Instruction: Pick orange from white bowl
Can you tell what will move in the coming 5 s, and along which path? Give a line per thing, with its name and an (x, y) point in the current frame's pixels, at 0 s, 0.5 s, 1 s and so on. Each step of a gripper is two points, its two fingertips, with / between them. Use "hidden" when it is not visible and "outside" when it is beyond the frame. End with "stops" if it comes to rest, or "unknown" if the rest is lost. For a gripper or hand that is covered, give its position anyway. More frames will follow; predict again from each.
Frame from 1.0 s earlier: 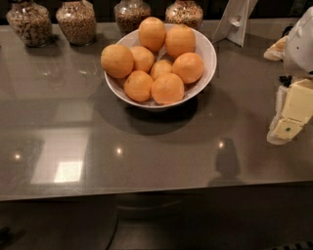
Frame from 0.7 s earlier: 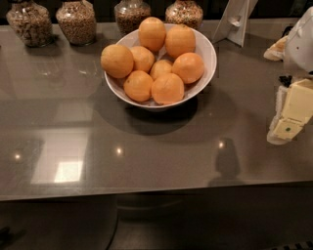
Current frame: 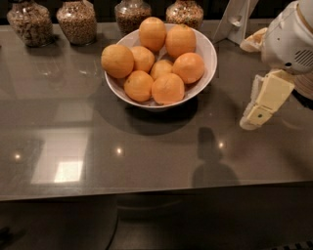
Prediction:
robot gripper: (245, 126)/(242, 46) (211, 103)/(212, 28) (176, 84)/(181, 16) (173, 85)/(178, 16) (160, 83)/(163, 15) (146, 78)/(146, 18) (134, 70)/(132, 29) (125, 66)/(122, 37) (123, 72)/(119, 37) (118, 76)/(114, 42) (116, 78)/(113, 46)

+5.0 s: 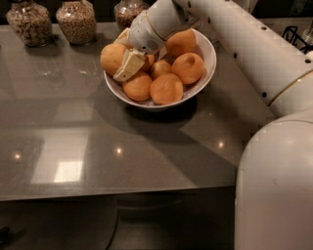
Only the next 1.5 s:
orange: (116, 60) (118, 58) (128, 55) (138, 53)
robot gripper: (116, 78)/(113, 46) (117, 76)/(115, 43) (126, 74)/(126, 41) (134, 74)/(136, 39)

